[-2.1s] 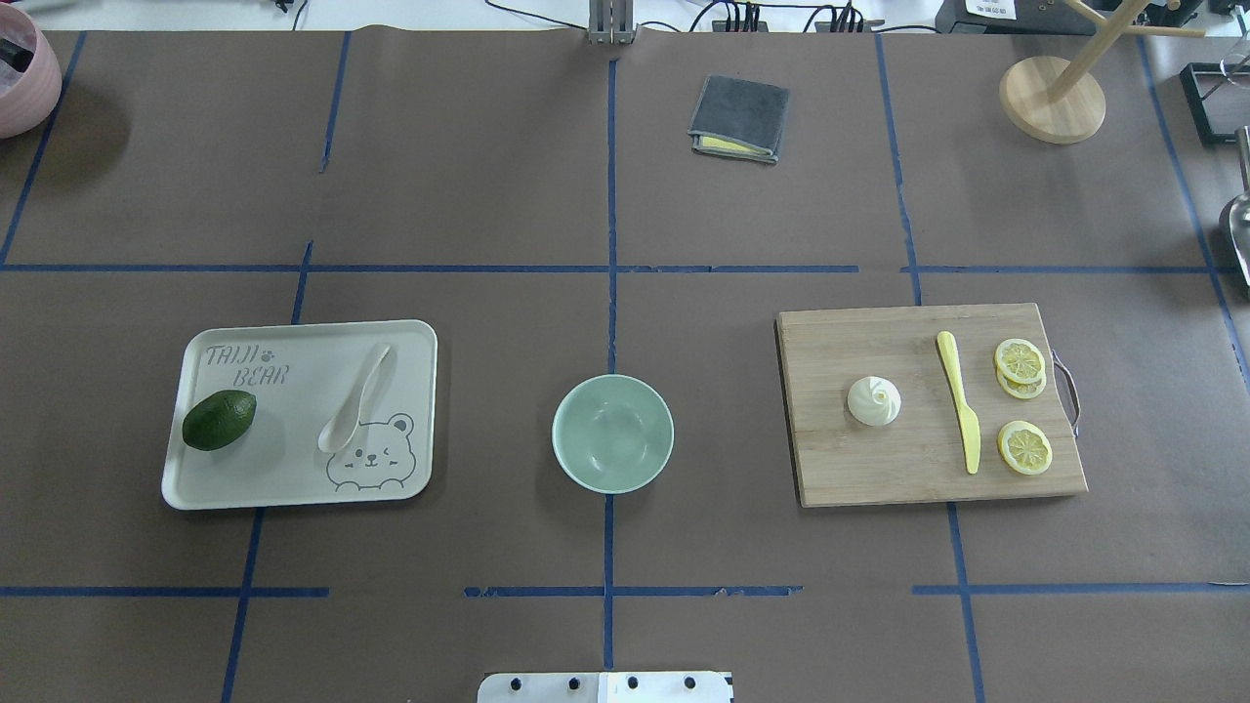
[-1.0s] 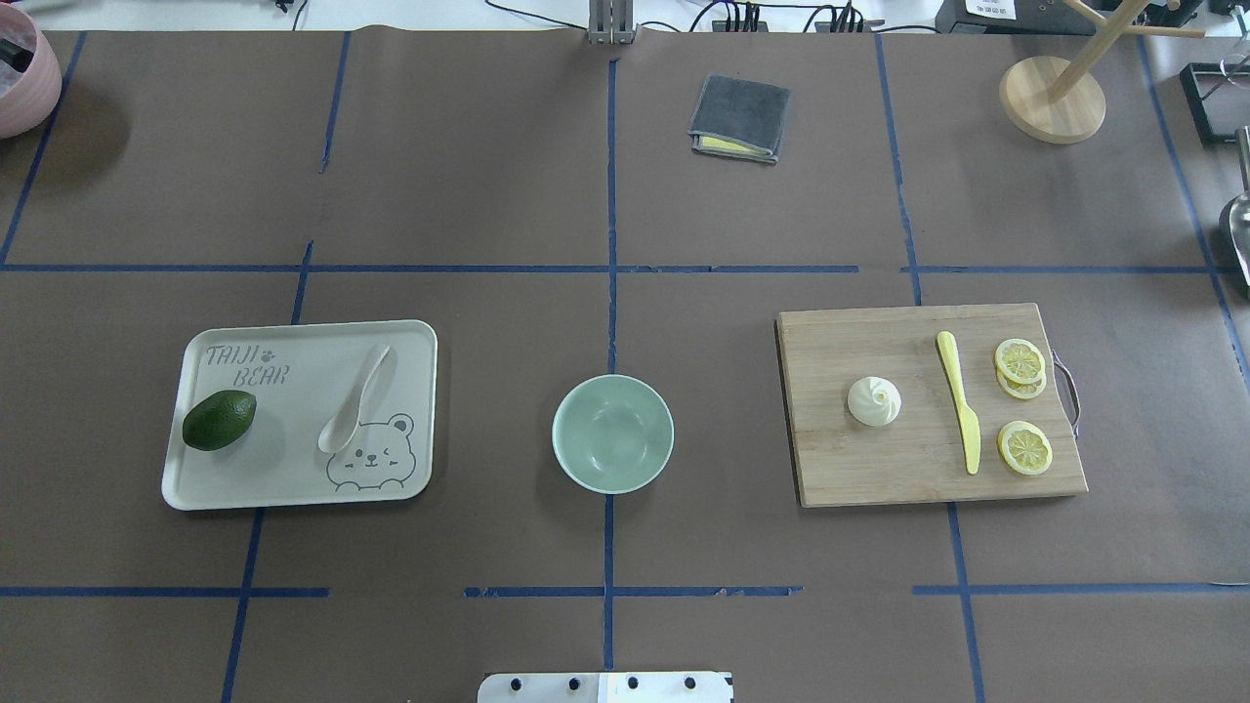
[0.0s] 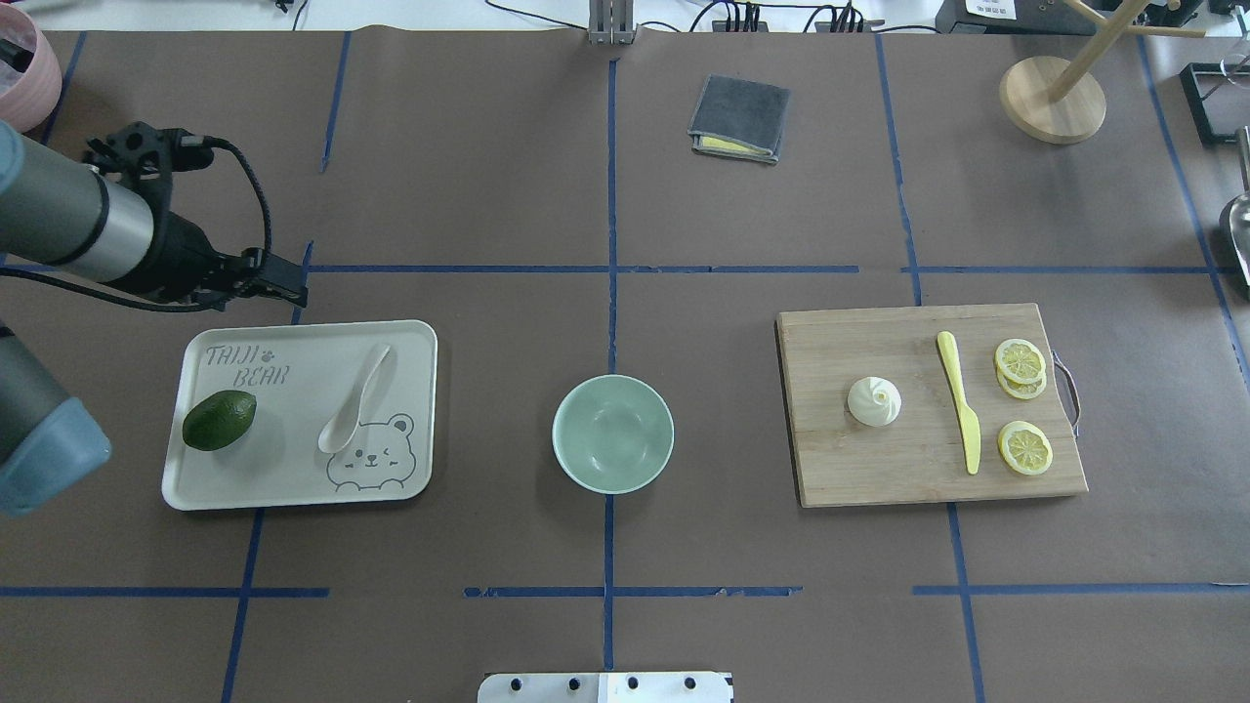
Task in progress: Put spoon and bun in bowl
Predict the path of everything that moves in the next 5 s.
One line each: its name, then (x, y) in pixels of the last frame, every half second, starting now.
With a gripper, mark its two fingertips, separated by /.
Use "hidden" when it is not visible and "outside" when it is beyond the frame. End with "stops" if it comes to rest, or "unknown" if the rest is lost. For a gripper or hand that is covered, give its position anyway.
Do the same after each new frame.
white ceramic spoon: (353, 400) (353, 400) (353, 400) (353, 400) (353, 400) (357, 404) (382, 392) (412, 377) (451, 362) (507, 357) (567, 378)
robot's left gripper: (223, 300)/(299, 298) (309, 341)/(383, 336) (331, 372)/(400, 370) (337, 384)/(398, 384) (344, 386)/(392, 386) (359, 387)/(379, 387) (363, 381)/(375, 381) (378, 361)/(391, 360) (453, 335)/(465, 331) (514, 330)/(525, 324) (560, 354)/(571, 347)
robot's right gripper: outside (1215, 195)/outside (1170, 205)/(1244, 218) (1134, 215)/(1209, 230) (1108, 217)/(1182, 232) (1096, 222)/(1170, 236) (1068, 233)/(1142, 245) (993, 251)/(1067, 264) (894, 299)/(966, 312) (857, 339)/(928, 348) (844, 368)/(915, 373)

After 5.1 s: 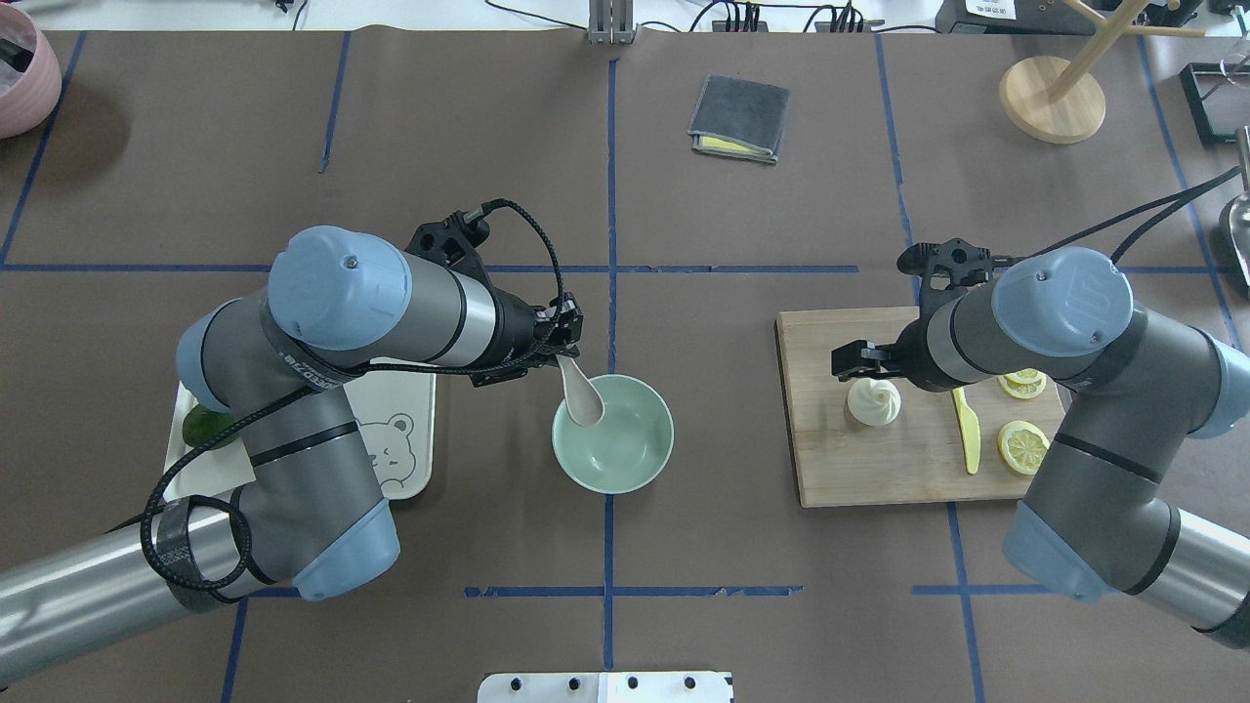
white ceramic spoon: (574, 381) (583, 391) (597, 401) (608, 413) (610, 413) (608, 411) (607, 410) (606, 410) (594, 415) stops
white steamed bun: (873, 400) (873, 401) (873, 402) (870, 396) (814, 390) (698, 394) (619, 436) (628, 430) stops
robot's left gripper: (562, 356)/(573, 349) (567, 365)/(577, 358) (582, 379)/(592, 372) (586, 387)/(606, 374) (524, 378)/(589, 339) (410, 308)/(487, 290) (263, 241)/(346, 245) (138, 201)/(223, 222) outside/(50, 193) outside outside
robot's right gripper: (844, 372)/(915, 377) (849, 392)/(908, 395) (872, 399)/(883, 399) (869, 393)/(876, 394) (839, 369)/(846, 370) (708, 374)/(714, 375) (620, 428)/(627, 429) (583, 415)/(640, 421) (577, 396)/(656, 406) (622, 364)/(702, 376) (795, 305)/(877, 304)

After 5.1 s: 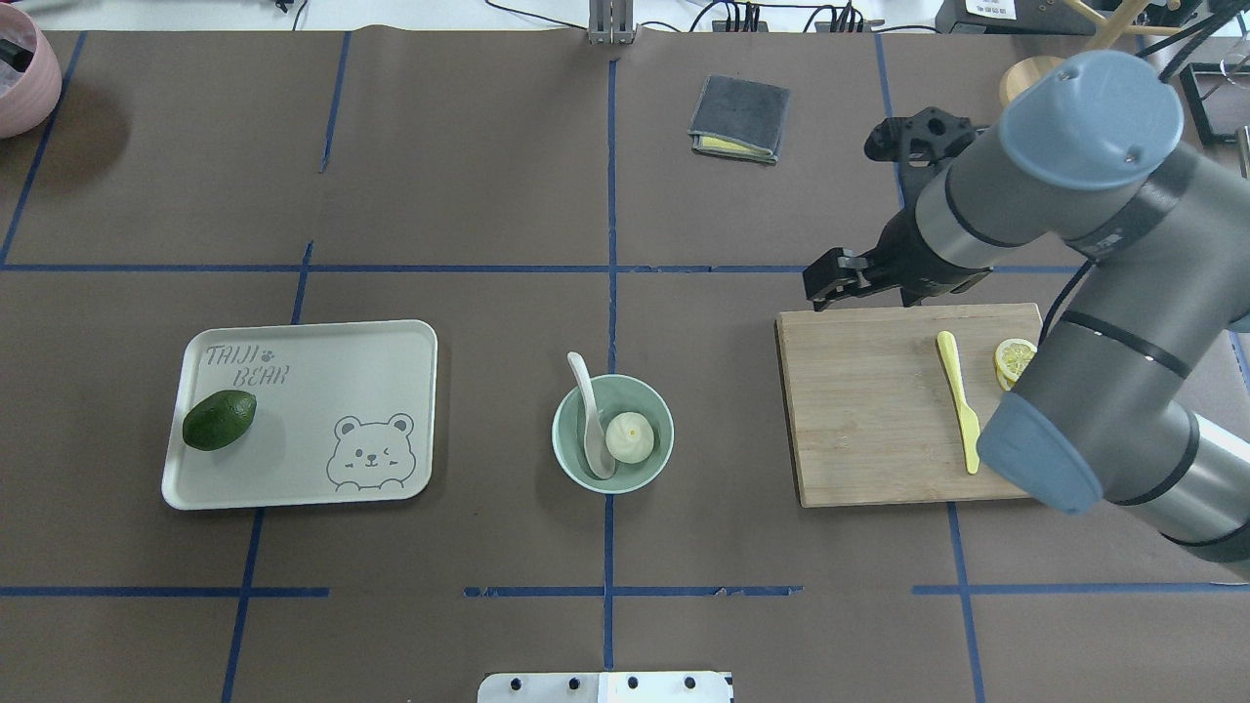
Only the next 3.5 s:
robot's right gripper: (820, 300)/(901, 297) (1067, 252)/(1145, 236) outside outside outside outside outside outside

